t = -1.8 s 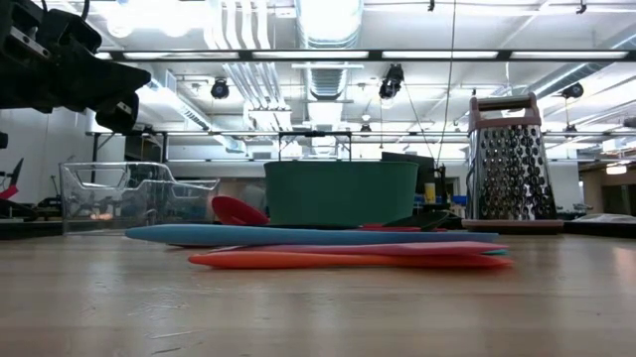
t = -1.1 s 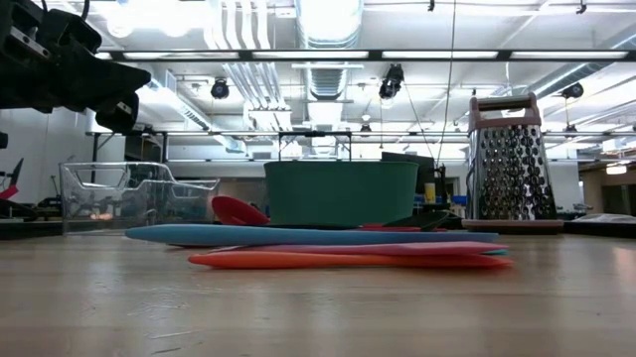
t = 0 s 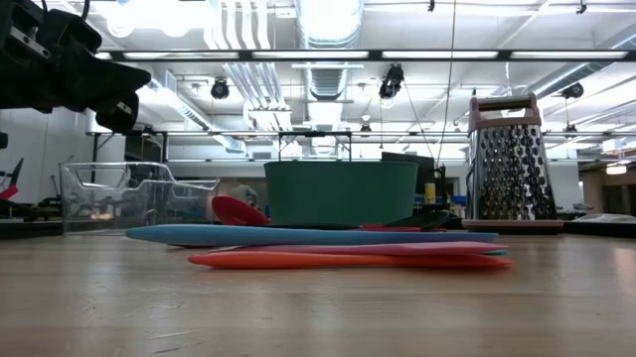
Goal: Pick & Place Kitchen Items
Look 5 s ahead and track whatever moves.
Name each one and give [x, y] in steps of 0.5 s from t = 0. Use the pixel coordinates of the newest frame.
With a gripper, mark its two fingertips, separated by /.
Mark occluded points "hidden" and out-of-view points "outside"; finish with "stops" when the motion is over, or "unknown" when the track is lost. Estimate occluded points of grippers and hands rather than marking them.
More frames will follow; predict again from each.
robot's left gripper: [147, 93]/[146, 92] [147, 93]/[146, 92] [147, 93]/[146, 93] [147, 93]/[146, 93] [147, 93]/[146, 92] [148, 94]/[147, 93] [148, 94]/[147, 93] [148, 94]/[147, 93] [148, 94]/[146, 93] [149, 84]/[148, 82] [145, 8]/[143, 6]
robot's right gripper: outside [533, 34]/[533, 34] [385, 90]/[385, 90] [319, 73]/[319, 73] [371, 63]/[371, 63] [425, 56]/[425, 56] [466, 54]/[466, 54] [492, 74]/[492, 74] [490, 80]/[490, 80] stops

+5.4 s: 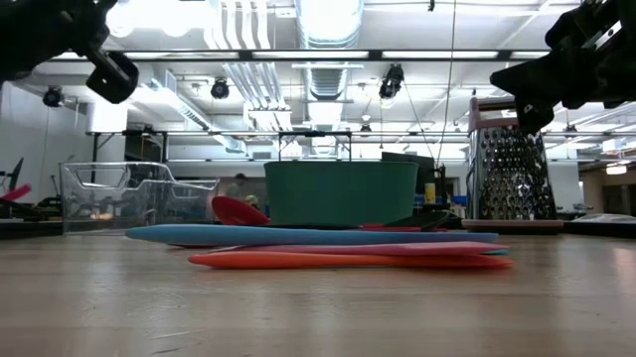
blue silicone spatula: [312, 235] [312, 235] [312, 235] [312, 235] [314, 235] [317, 236] [321, 232] [281, 180] [210, 119] [149, 130] [149, 155]
robot's left gripper: outside outside [222, 77]/[210, 59] [219, 196]/[199, 203] [213, 232]/[192, 250] [209, 236]/[194, 248] [206, 238]/[197, 245] [193, 164]/[186, 167] [155, 113]/[159, 113] [124, 124]/[132, 127] [106, 154]/[115, 157]

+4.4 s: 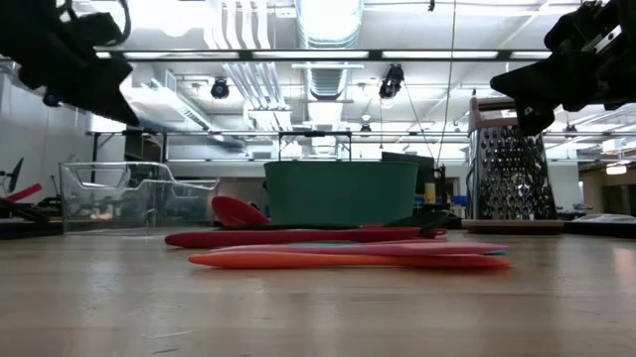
blue silicone spatula: [149, 125] [149, 150] [149, 170] [147, 172] [148, 182] [151, 182] [149, 184] [149, 184] [140, 188] stops
robot's left gripper: [128, 117]/[136, 120] [109, 151]/[117, 154] [104, 157]/[117, 161] [105, 156]/[118, 159] [114, 148]/[128, 153] [132, 120]/[144, 124] [122, 135]/[124, 136] [123, 138]/[124, 139] [113, 143]/[113, 143] [155, 139]/[155, 139] [231, 136]/[232, 135]

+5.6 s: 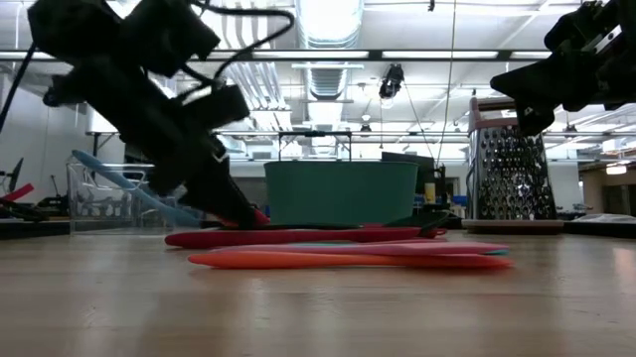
red silicone spatula: [303, 238] [303, 238] [301, 236] [256, 165] [201, 121] [171, 129] [155, 159] [144, 175] [147, 190] [148, 205] [148, 205]
robot's left gripper: [257, 217]/[259, 226] [254, 243]/[256, 254] [259, 241]/[259, 246] [230, 159]/[229, 161] [174, 99]/[179, 101] [159, 126]/[166, 129] [139, 161]/[146, 166] [136, 160]/[145, 166] [165, 147]/[173, 152] [221, 139]/[224, 138] [268, 156]/[270, 156]

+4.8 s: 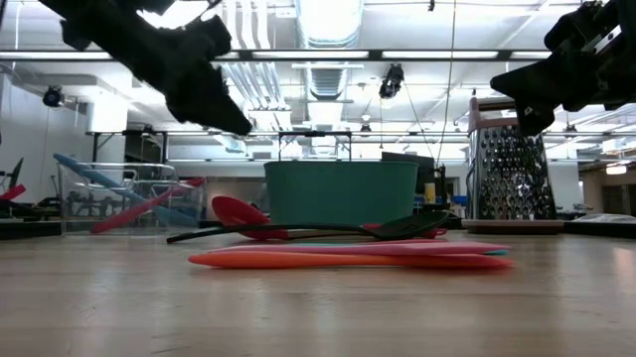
black slotted spoon: [310, 227] [310, 227] [308, 227] [306, 227] [302, 227] [299, 226] [294, 218] [276, 180] [222, 83] [180, 82] [150, 140]
robot's left gripper: [253, 132]/[255, 129] [296, 190]/[299, 194] [300, 218]/[303, 225] [292, 224]/[294, 233] [285, 214]/[285, 225] [289, 221]/[289, 232] [288, 224]/[288, 226] [275, 178]/[275, 180] [220, 80]/[221, 81] [185, 81]/[187, 82] [155, 134]/[157, 136]

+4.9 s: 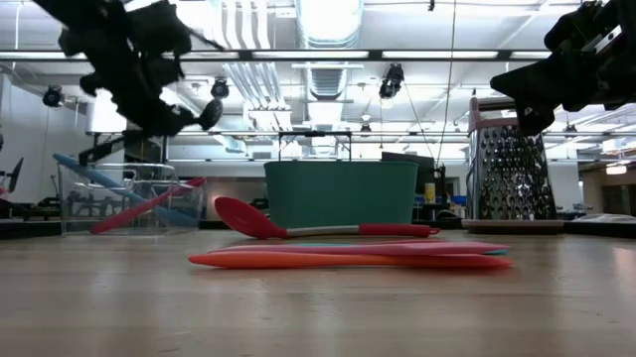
black slotted spoon: [151, 133] [151, 159] [151, 167] [149, 172] [151, 186] [152, 197] stops
robot's left gripper: [157, 128]/[159, 129] [161, 154]/[164, 155] [159, 159]/[161, 160] [155, 162]/[159, 163] [151, 161]/[161, 164] [173, 147]/[182, 149] [230, 132]/[232, 129] [236, 180]/[236, 183] [239, 197]/[235, 207] [234, 212]/[230, 224] [231, 220]/[230, 221]

